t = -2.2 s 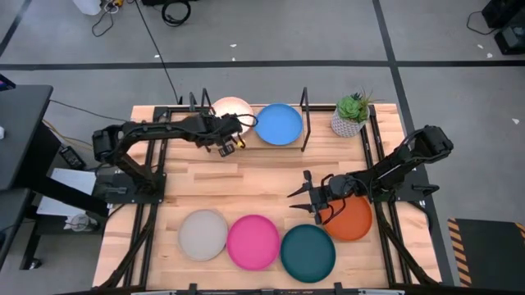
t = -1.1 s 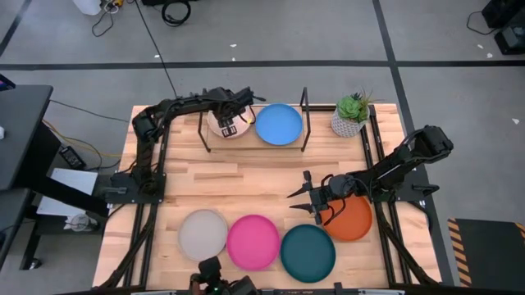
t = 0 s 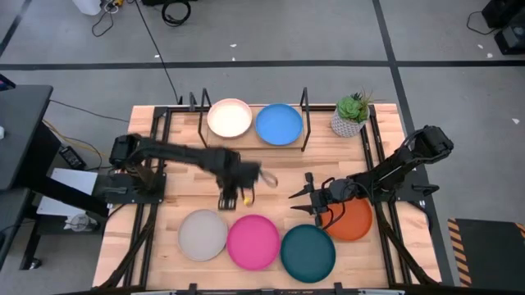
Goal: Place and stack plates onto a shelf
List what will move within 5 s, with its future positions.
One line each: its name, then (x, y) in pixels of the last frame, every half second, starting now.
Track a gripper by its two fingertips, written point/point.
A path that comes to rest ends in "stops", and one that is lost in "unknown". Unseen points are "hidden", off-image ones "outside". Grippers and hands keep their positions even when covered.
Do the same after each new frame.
pink plate: (253, 242) (253, 242) (253, 242) (252, 240) (247, 229) (251, 200) (262, 160) (271, 128) (275, 126) (279, 124) (280, 124)
grey plate: (203, 234) (203, 234) (203, 234) (200, 234) (187, 235) (181, 235) stops
robot's left gripper: (234, 189)/(233, 196) (232, 231)/(229, 238) (237, 250)/(234, 258) (235, 259)/(232, 267) (235, 256)/(235, 258) (241, 224)/(241, 225) (250, 181)/(250, 181) (265, 145)/(265, 145) (268, 139)/(267, 140) (271, 135)/(270, 140) (251, 172)/(250, 176)
robot's right gripper: (290, 207)/(288, 198) (290, 207)/(288, 198) (286, 196)/(285, 187) (286, 199)/(284, 190) (287, 200)/(284, 191) (287, 202)/(286, 193) (294, 218)/(291, 209) (297, 223)/(295, 213) (297, 222)/(296, 212) stops

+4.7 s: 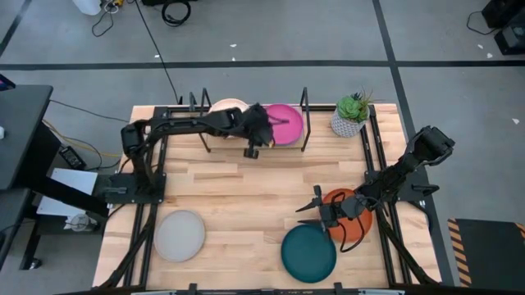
orange plate: (345, 215) (345, 215) (345, 215) (345, 215) (347, 215) (346, 214) (346, 214) (345, 211) (342, 209) (339, 206) (338, 204)
robot's left gripper: (268, 135)/(267, 140) (237, 194)/(238, 198) (233, 213)/(232, 217) (246, 211)/(246, 211) (244, 196)/(244, 196) (259, 182)/(259, 182) (263, 167)/(263, 167) (263, 159)/(263, 160) (262, 161)/(262, 162) (253, 169)/(253, 170) (246, 174)/(246, 174)
robot's right gripper: (298, 222)/(296, 212) (294, 213)/(293, 204) (288, 202)/(287, 193) (294, 209)/(293, 200) (315, 221)/(316, 213) (340, 242)/(342, 234) (350, 245)/(353, 237) (351, 245)/(353, 238) (355, 240)/(356, 233) (347, 234)/(347, 227) (343, 230)/(343, 224)

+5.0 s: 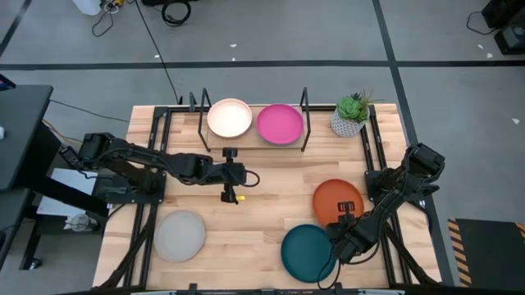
orange plate: (338, 204) (332, 199) (312, 172) (291, 145) (275, 123) (276, 125) (280, 121) stops
robot's left gripper: (246, 174)/(246, 174) (258, 183)/(258, 184) (248, 190)/(248, 191) (247, 197)/(247, 198) (247, 202)/(247, 202) (247, 202)/(247, 202) (245, 207)/(245, 208) (228, 220)/(228, 221) (210, 232)/(211, 233) (198, 239)/(199, 239) (199, 237)/(205, 240)
robot's right gripper: (343, 230)/(343, 224) (340, 223)/(339, 222) (308, 209)/(308, 208) (282, 168)/(282, 167) (284, 143)/(284, 142) (284, 142)/(283, 139) (281, 161)/(280, 154) (274, 185)/(272, 179) (281, 184)/(279, 178) stops

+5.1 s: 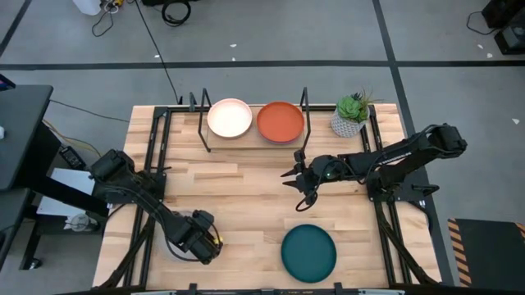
grey plate: (180, 235) (183, 235) (194, 226) (228, 193) (233, 165) (231, 138) (230, 117) stops
robot's left gripper: (201, 238)/(207, 242) (208, 240)/(213, 243) (210, 240)/(212, 241) (228, 220)/(228, 220) (235, 181)/(235, 181) (231, 140)/(230, 140) (229, 132)/(229, 133) (238, 141)/(238, 148) (252, 183)/(249, 190) (247, 191)/(244, 198) (252, 185)/(250, 192)
robot's right gripper: (282, 183)/(281, 177) (282, 183)/(281, 177) (283, 184)/(281, 178) (285, 191)/(283, 184) (288, 201)/(286, 194) (290, 204)/(290, 197) (290, 205)/(290, 198) (291, 208)/(291, 200) (295, 228)/(293, 221) (311, 260)/(308, 253) (337, 274)/(333, 267)

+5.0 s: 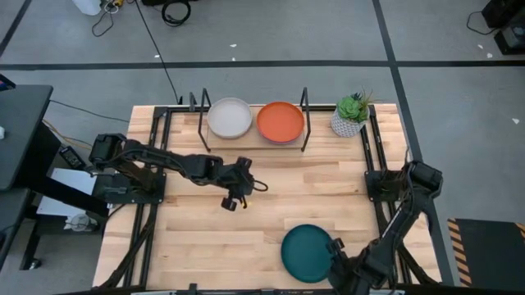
dark teal plate: (308, 253) (311, 248) (314, 243) (306, 234) (296, 212) (286, 189) (283, 163) (279, 136) (280, 121) stops
robot's left gripper: (252, 185)/(250, 192) (255, 179)/(252, 186) (254, 180)/(253, 187) (269, 176)/(268, 184) (268, 175)/(268, 183) (245, 184)/(245, 192) (230, 194)/(230, 201) (224, 195)/(224, 203) (224, 195)/(224, 203) (225, 196)/(226, 204) (217, 200)/(218, 208)
robot's right gripper: (337, 274)/(333, 267) (338, 269)/(334, 263) (334, 266)/(334, 266) (329, 254)/(329, 254) (320, 231)/(320, 231) (312, 208)/(312, 208) (293, 179)/(293, 179) (292, 145)/(292, 145) (293, 137)/(291, 134) (291, 153)/(290, 146) (293, 173)/(293, 166)

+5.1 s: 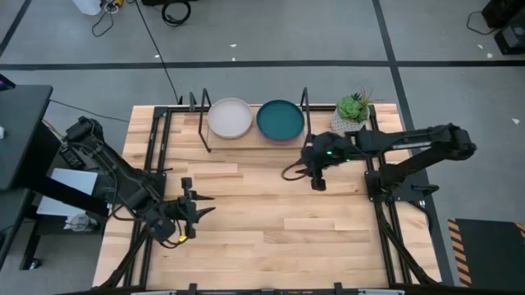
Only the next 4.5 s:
robot's left gripper: (215, 199)/(216, 207) (207, 192)/(208, 200) (204, 180)/(204, 187) (205, 169)/(206, 177) (207, 162)/(208, 169) (208, 168)/(208, 175) stops
robot's right gripper: (295, 173)/(294, 166) (311, 175)/(309, 168) (319, 175)/(318, 168) (328, 178)/(326, 171) (332, 180)/(330, 173) (329, 182)/(327, 175) (328, 175)/(327, 169) stops

